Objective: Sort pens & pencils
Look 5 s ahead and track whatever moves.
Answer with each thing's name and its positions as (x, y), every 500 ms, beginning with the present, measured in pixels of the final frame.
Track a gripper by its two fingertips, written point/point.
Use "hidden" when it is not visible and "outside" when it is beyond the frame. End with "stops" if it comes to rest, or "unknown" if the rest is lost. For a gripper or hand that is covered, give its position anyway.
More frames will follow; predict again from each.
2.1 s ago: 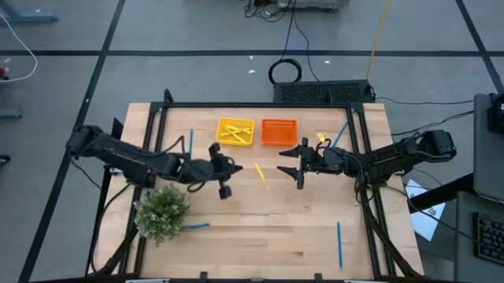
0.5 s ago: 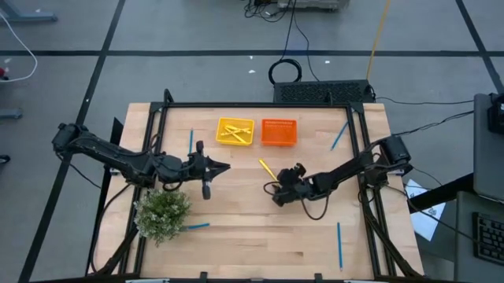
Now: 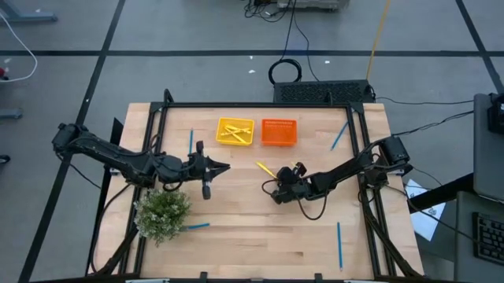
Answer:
yellow pen: (268, 171) (264, 178) (255, 166) (246, 153) (242, 156) (239, 158) (241, 158) (242, 159) (238, 160) (238, 196) (238, 196)
robot's left gripper: (230, 165)/(231, 167) (230, 165)/(230, 167) (229, 164)/(229, 166) (218, 154)/(219, 156) (223, 154)/(222, 164) (243, 149)/(245, 166) (243, 153)/(245, 166) (243, 156)/(244, 162) (248, 156)/(250, 165) (244, 158)/(245, 161) (234, 172)/(234, 178)
robot's right gripper: (280, 180)/(280, 180) (274, 185)/(274, 184) (263, 182)/(263, 181) (256, 160)/(256, 159) (252, 162)/(252, 162) (249, 166)/(249, 165) (249, 165)/(249, 165) (249, 165)/(249, 165) (249, 167)/(249, 167) (249, 167)/(249, 167) (256, 168)/(256, 168)

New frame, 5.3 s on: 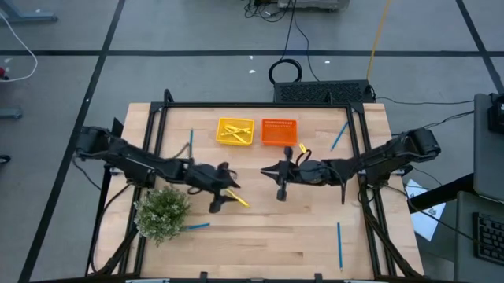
yellow pen: (238, 196) (238, 196) (239, 198) (235, 198) (236, 200) (233, 203) (234, 201) (235, 200) (235, 202) (235, 200) (249, 186)
robot's left gripper: (241, 188)/(239, 201) (248, 193)/(245, 204) (248, 196)/(245, 205) (248, 195)/(245, 204) (249, 189)/(247, 198) (243, 189)/(242, 198) (233, 195)/(235, 204) (227, 201)/(231, 209) (226, 202)/(229, 210) (225, 203)/(226, 205) (229, 191)/(230, 193)

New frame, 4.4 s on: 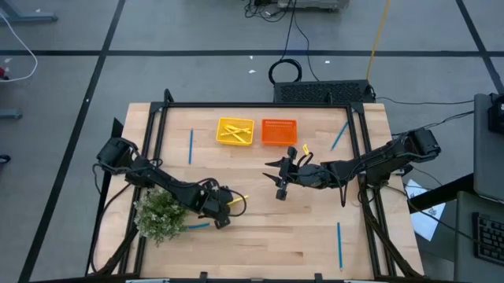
yellow pen: (235, 202) (237, 194) (296, 153) (325, 149) hidden hidden (325, 149) (324, 150) (324, 151) hidden hidden
robot's left gripper: (225, 203)/(226, 205) (228, 195)/(229, 197) (231, 174)/(231, 174) (237, 165)/(237, 165) stops
robot's right gripper: (264, 172)/(266, 164) (264, 172)/(266, 164) (264, 172)/(266, 164) (286, 158)/(291, 152) (323, 147)/(330, 145) (325, 153)/(332, 152) (321, 155)/(325, 154) (316, 158)/(320, 157) (321, 154)/(325, 153) (320, 149)/(324, 149) (322, 148)/(328, 148)

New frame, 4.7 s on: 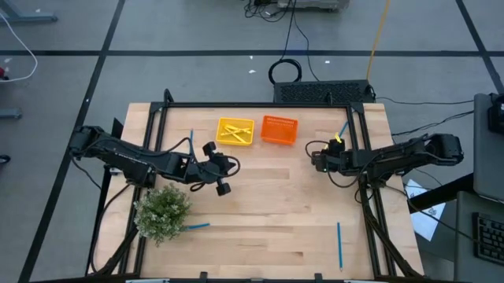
yellow pen: hidden hidden hidden (328, 148) hidden (303, 151) (287, 154) (263, 156) (253, 158) stops
robot's left gripper: (235, 164)/(235, 164) (235, 164)/(235, 164) (235, 163)/(236, 164) (235, 164)/(236, 164) (234, 164)/(234, 165) (226, 161)/(226, 162) (223, 160)/(223, 161) (227, 157)/(227, 159) (248, 158)/(249, 170) (259, 160)/(260, 173) (259, 160)/(260, 164)
robot's right gripper: (323, 149)/(328, 149) (322, 148)/(328, 148) (323, 149)/(328, 150) (322, 148)/(323, 148) (312, 148)/(313, 148) (305, 147)/(306, 147) (284, 152)/(284, 151) (258, 152)/(258, 151) (248, 155)/(248, 154) stops

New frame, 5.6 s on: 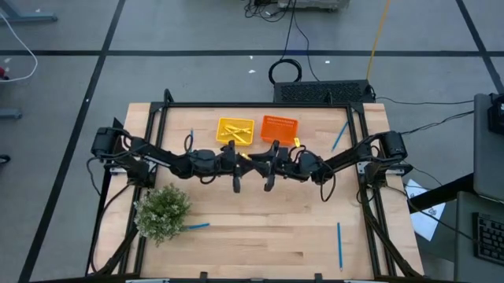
yellow pen: (253, 161) (236, 156) (220, 151) hidden hidden (234, 132) stops
robot's left gripper: (259, 162)/(259, 164) (239, 150)/(240, 152) (224, 150)/(225, 152) (231, 135)/(232, 136) (233, 129)/(234, 131) (229, 124)/(232, 133) (226, 120)/(230, 129) (212, 145)/(214, 153) stops
robot's right gripper: (247, 159)/(248, 155) (268, 156)/(273, 143) (285, 156)/(289, 144) (285, 156)/(289, 143) (285, 157)/(289, 144) (285, 157)/(289, 144) (284, 157)/(289, 144) (284, 157)/(289, 144) (284, 157)/(288, 145) (298, 141)/(310, 136) (325, 148)/(336, 147)

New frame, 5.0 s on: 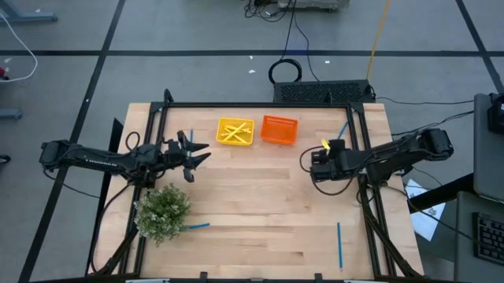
blue pencil: (339, 136) (339, 136) (339, 136) (334, 135) (329, 139) (322, 142) (318, 141) stops
robot's right gripper: (325, 148)/(336, 147) (327, 148)/(335, 149) (331, 149)/(336, 149) (333, 152)/(334, 152) (331, 156)/(331, 156) (329, 155)/(329, 155) (314, 156)/(314, 156) (310, 160)/(312, 159) (279, 175)/(281, 171) (293, 161)/(295, 160) (316, 160)/(318, 160)

